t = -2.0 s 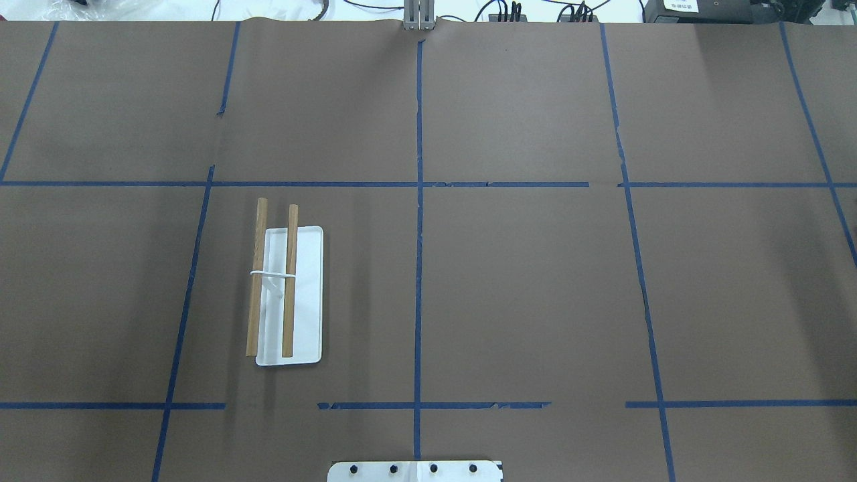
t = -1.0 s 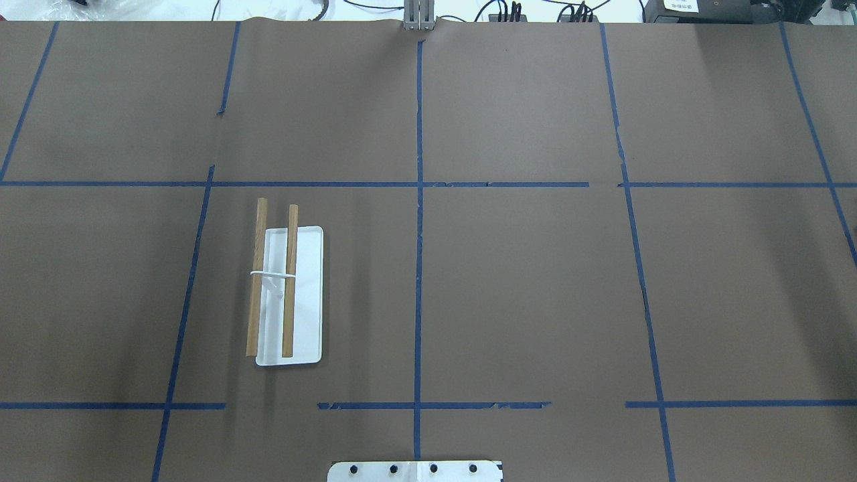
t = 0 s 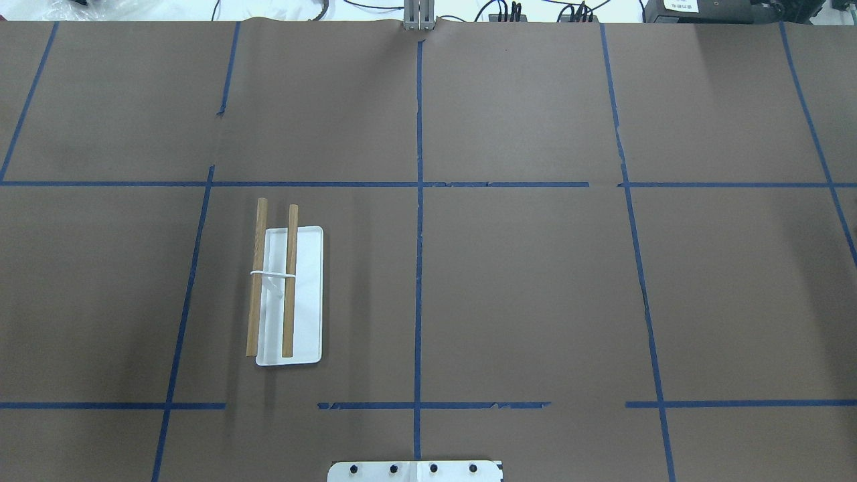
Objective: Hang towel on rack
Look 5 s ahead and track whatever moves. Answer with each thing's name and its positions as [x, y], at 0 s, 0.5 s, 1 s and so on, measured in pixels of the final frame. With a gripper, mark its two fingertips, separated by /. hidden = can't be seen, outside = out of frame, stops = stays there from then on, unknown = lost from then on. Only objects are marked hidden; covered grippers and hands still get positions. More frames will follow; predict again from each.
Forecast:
purple towel: hidden hidden hidden hidden hidden [849, 229] [844, 234] [847, 221] [839, 143] [749, 123] [640, 119]
robot's left gripper: outside outside outside outside outside outside outside outside outside outside [33, 77]/[77, 79]
robot's right gripper: outside outside outside outside outside outside outside outside outside [821, 101]/[825, 100] [670, 86]/[674, 86]

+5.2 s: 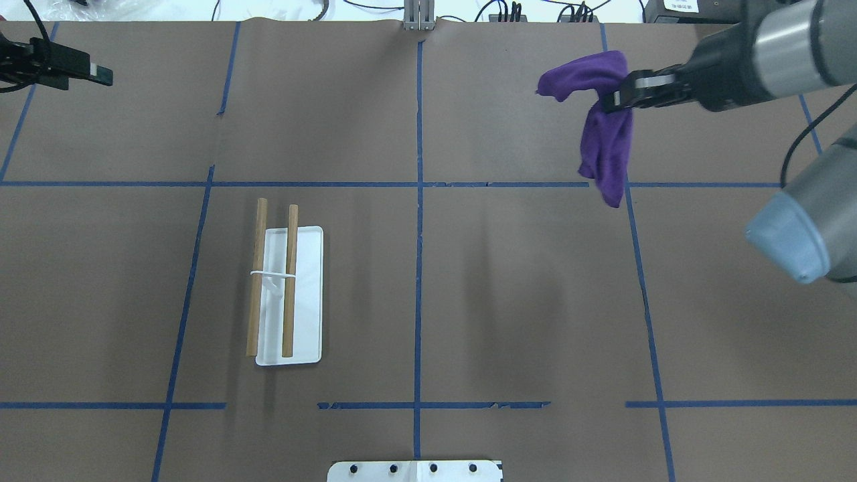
purple towel: [599, 118] [544, 139] [490, 161] [448, 179] [443, 188] [438, 195] [439, 198] [440, 202] [417, 184] [402, 182] [407, 206]
robot's left gripper: [68, 83]/[109, 79] [178, 110]/[212, 85] [319, 164]/[352, 122] [380, 178]/[413, 130] [394, 164]/[424, 111] [402, 166]/[432, 113] [419, 159]/[436, 130] [427, 145]/[428, 143] [425, 141]/[426, 139] [424, 139]/[425, 137] [417, 118]/[418, 116]
robot's right gripper: [610, 100]/[614, 100] [489, 147]/[494, 146] [456, 161]/[461, 161] [451, 163]/[456, 163] [444, 176]/[449, 176] [440, 181]/[445, 181] [440, 184]/[446, 183] [440, 186]/[445, 185] [439, 203]/[478, 195] [531, 267]/[588, 252] [618, 244]/[679, 233]

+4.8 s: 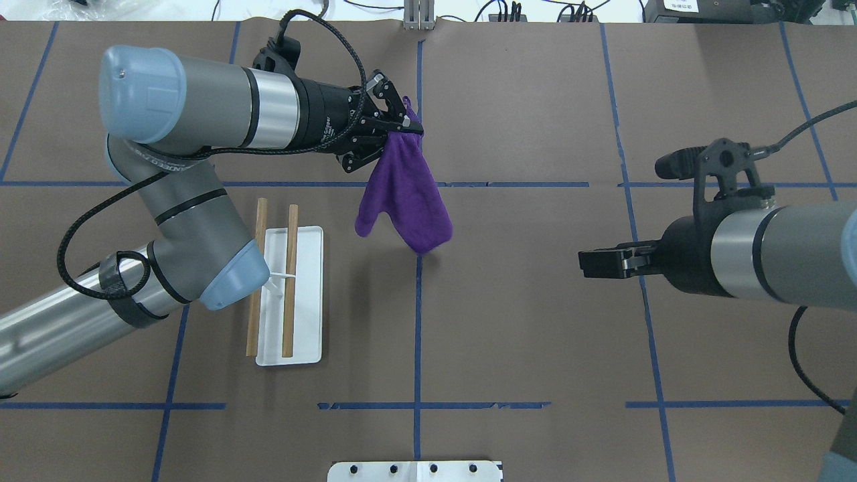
purple towel: [404, 197] [410, 218] [415, 238] [385, 277] [314, 263] [287, 253] [273, 250] [274, 249] [283, 250] [292, 252] [292, 252]
robot's left gripper: [419, 131]/[420, 129] [427, 129]/[428, 127] [425, 182]/[427, 181] [374, 225]/[376, 224] [285, 204]/[287, 203] [208, 195]/[210, 194] [189, 205]/[191, 204] [169, 216]/[173, 214] [145, 238]/[198, 229] [106, 215]/[164, 221] [25, 170]/[83, 189]
robot's right gripper: [583, 256]/[642, 245] [658, 234]/[722, 222] [746, 229]/[813, 211] [837, 212]/outside outside outside outside outside outside outside outside

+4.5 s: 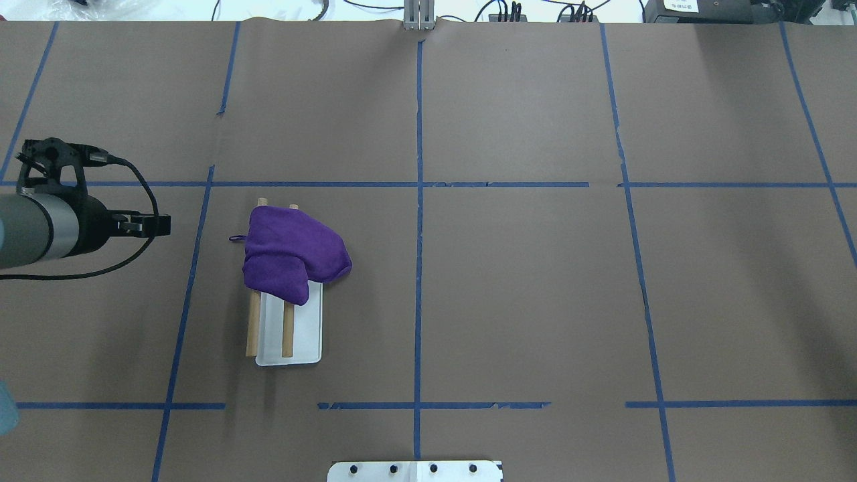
robot's left gripper: [105, 214]/[163, 220] [23, 169]/[80, 189] outside outside outside outside outside outside outside stops

